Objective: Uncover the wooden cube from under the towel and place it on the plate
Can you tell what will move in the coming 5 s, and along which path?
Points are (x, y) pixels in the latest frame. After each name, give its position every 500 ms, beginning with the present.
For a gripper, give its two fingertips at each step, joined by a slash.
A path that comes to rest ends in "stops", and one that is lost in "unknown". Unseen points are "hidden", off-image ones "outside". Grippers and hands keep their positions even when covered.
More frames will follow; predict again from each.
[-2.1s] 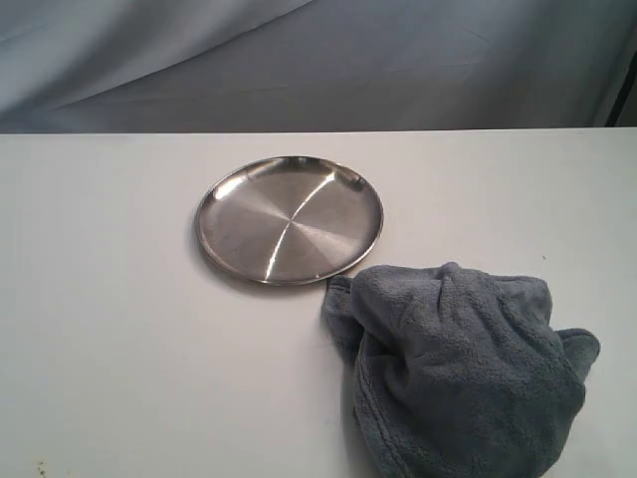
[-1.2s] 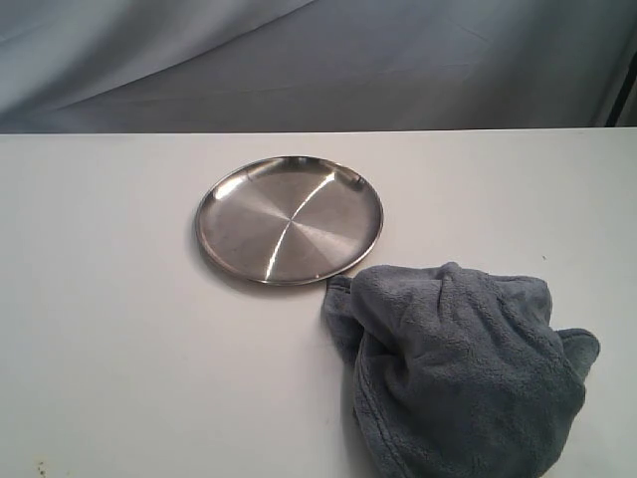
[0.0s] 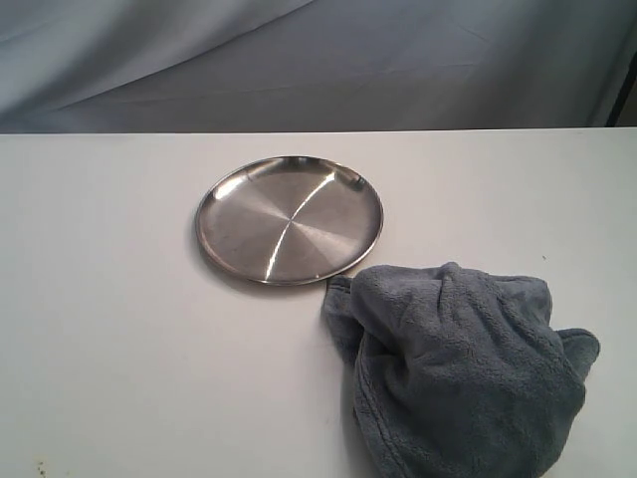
robot's right gripper: outside outside (590, 61)/(590, 61) (471, 169)/(471, 169) (414, 219)/(414, 219) (392, 232)/(392, 232) (466, 219)/(466, 219) (551, 325)/(551, 325) (410, 192)/(410, 192) (453, 171)/(453, 171) (526, 265)/(526, 265)

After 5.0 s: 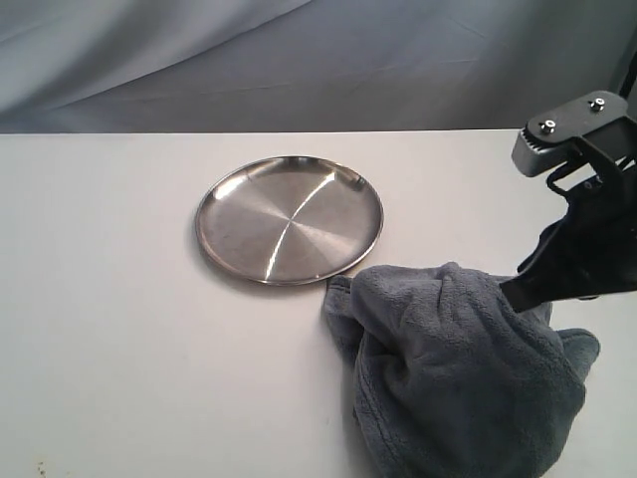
grey towel: (462, 366) (462, 366) (462, 366) (462, 366) (462, 366) (462, 366) (461, 366) (456, 362) (456, 354) (459, 338) (472, 289)
robot's right gripper: (528, 271)/(528, 271) (503, 297)/(508, 293) (470, 280)/(518, 243) (451, 263)/(507, 228) (448, 264)/(510, 224) (440, 275)/(519, 223) (442, 365)/(503, 304) (436, 330)/(471, 304) (438, 298)/(443, 295) (448, 228)/(453, 224) (487, 128)/(494, 123)

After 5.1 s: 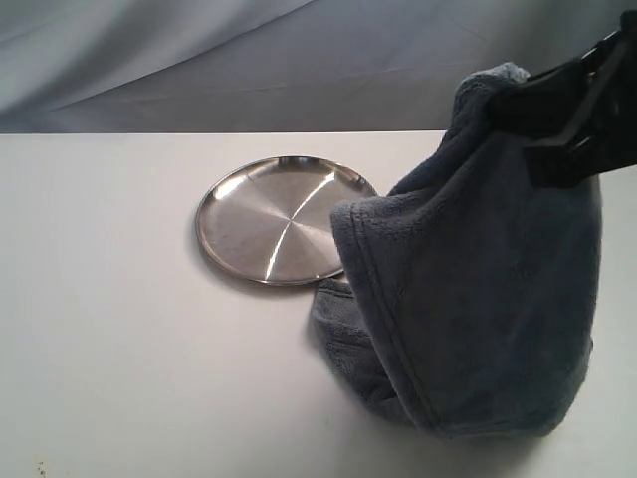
grey towel: (475, 280) (494, 231) (498, 209) (505, 174) (560, 195) (602, 200) (532, 215) (453, 286) (408, 361) (402, 405) (383, 418)
robot's right gripper: (499, 107)/(506, 102) (555, 18)/(563, 13) outside outside outside outside outside outside (417, 240)/(420, 232) (355, 343)/(357, 335) (355, 407)/(358, 401)

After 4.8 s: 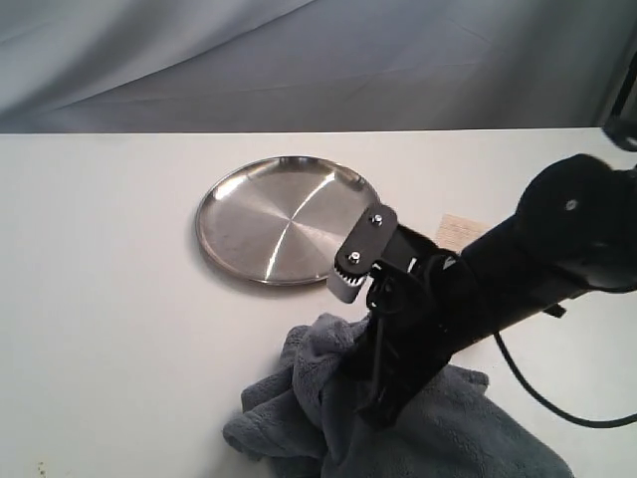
grey towel: (392, 414) (383, 417) (384, 414) (383, 412) (377, 416) (370, 418) (370, 418) (371, 416) (373, 412) stops
robot's right gripper: (349, 365)/(352, 358) (349, 414)/(353, 409) (322, 463)/(355, 377) (304, 428)/(341, 325) outside/(356, 398) outside/(373, 377) outside/(373, 429) outside/(314, 365) outside/(377, 409) outside outside/(253, 408)

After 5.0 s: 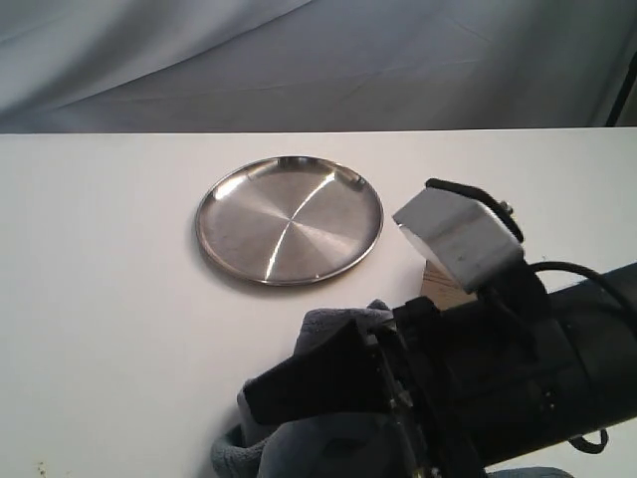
grey towel: (374, 410) (374, 410) (381, 396) (384, 398) (383, 395) (406, 384) (445, 362) (465, 355) (459, 370) (453, 385) (450, 388)
robot's right gripper: outside/(253, 408) outside/(220, 371) (303, 372)/(367, 285) (308, 370)/(378, 296) (297, 265)/(368, 214) (318, 231)/(371, 188) (467, 188)/(458, 114) (424, 366)/(456, 118) (381, 218)/(436, 261) (359, 125)/(394, 205) (347, 164)/(379, 210)

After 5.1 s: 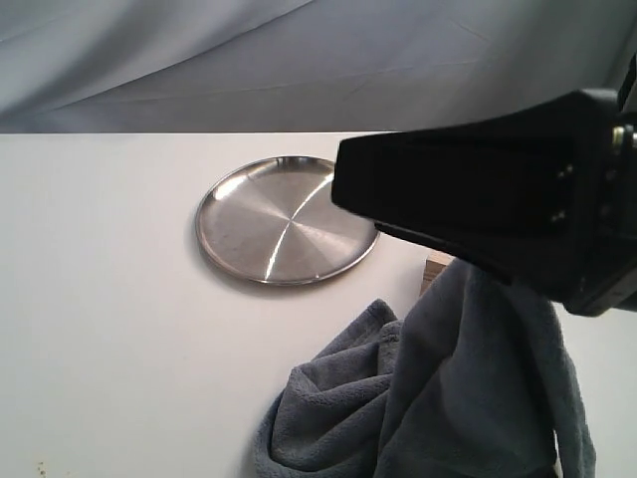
grey towel: (450, 388) (438, 408) stops
robot's right gripper: (345, 175)/(380, 206) (368, 192)/(369, 192) (436, 190)/(437, 190) (459, 201)/(459, 201) (488, 151)/(552, 130) (471, 164)/(571, 118) (462, 194)/(507, 156) (471, 245)/(524, 192) (458, 260)/(507, 202) (464, 288)/(503, 224) (452, 299)/(487, 239)

